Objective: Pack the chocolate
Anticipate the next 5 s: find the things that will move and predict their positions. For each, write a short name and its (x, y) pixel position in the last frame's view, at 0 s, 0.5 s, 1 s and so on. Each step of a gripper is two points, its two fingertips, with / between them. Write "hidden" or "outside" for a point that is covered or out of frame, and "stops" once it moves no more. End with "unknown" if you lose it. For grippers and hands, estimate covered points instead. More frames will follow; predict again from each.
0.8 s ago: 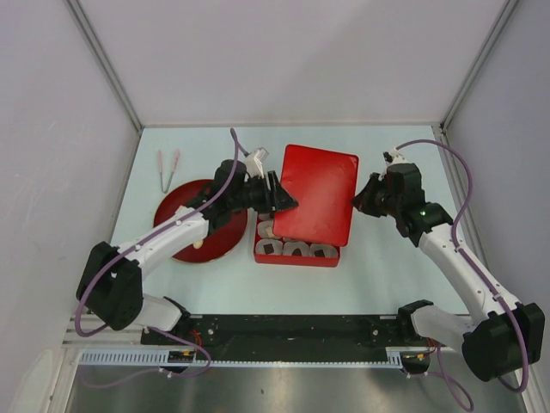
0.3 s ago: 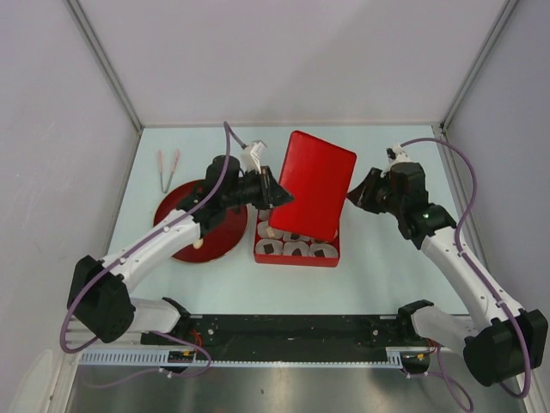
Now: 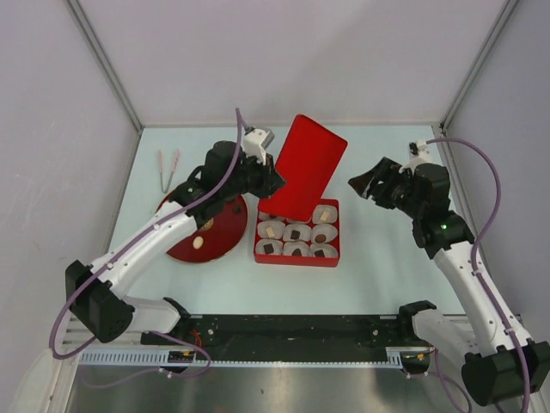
red box lid: (302, 168) (299, 161) (292, 184) (301, 183) (305, 189) (306, 196) (303, 204) (291, 203) (293, 219) (294, 223) (298, 222)
robot's left gripper: (283, 181)/(285, 182) (269, 176)/(271, 179) (276, 190)/(277, 193) (284, 188)/(285, 190) (290, 199)/(291, 201) (290, 209)/(292, 213) (275, 217)/(293, 242) (232, 213)/(262, 223) (232, 231)/(257, 228) (247, 232)/(271, 229) (255, 223)/(279, 220)
robot's right gripper: (351, 180)/(368, 187) (365, 161)/(383, 175) (350, 156)/(366, 173) (333, 168)/(347, 185) (333, 180)/(340, 190) (337, 185)/(338, 187) (333, 193)/(333, 195) (319, 192)/(320, 193) (321, 208)/(322, 210) (324, 214)/(325, 215) (329, 213)/(332, 217)

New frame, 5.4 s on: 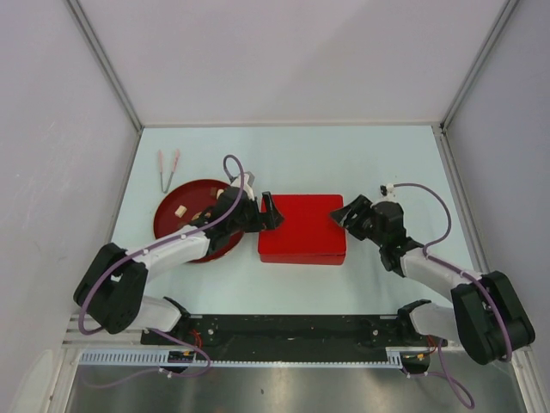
robot's left gripper: (258, 220)/(282, 217) (253, 222)/(278, 221) (250, 235)/(275, 236) (251, 238)/(276, 239) (249, 240)/(274, 240) (250, 216)/(275, 216) (253, 205)/(277, 204) (255, 203)/(280, 202) (231, 183)/(259, 181) (149, 156)/(185, 148) (85, 184)/(124, 170)
robot's right gripper: (331, 212)/(343, 220) (343, 225)/(360, 231) (343, 238)/(355, 244) (347, 242)/(357, 247) (342, 241)/(351, 245) (342, 226)/(352, 231) (341, 195)/(350, 199) (342, 195)/(351, 199) (368, 178)/(391, 186) (425, 151)/(461, 163) (439, 148)/(481, 159)

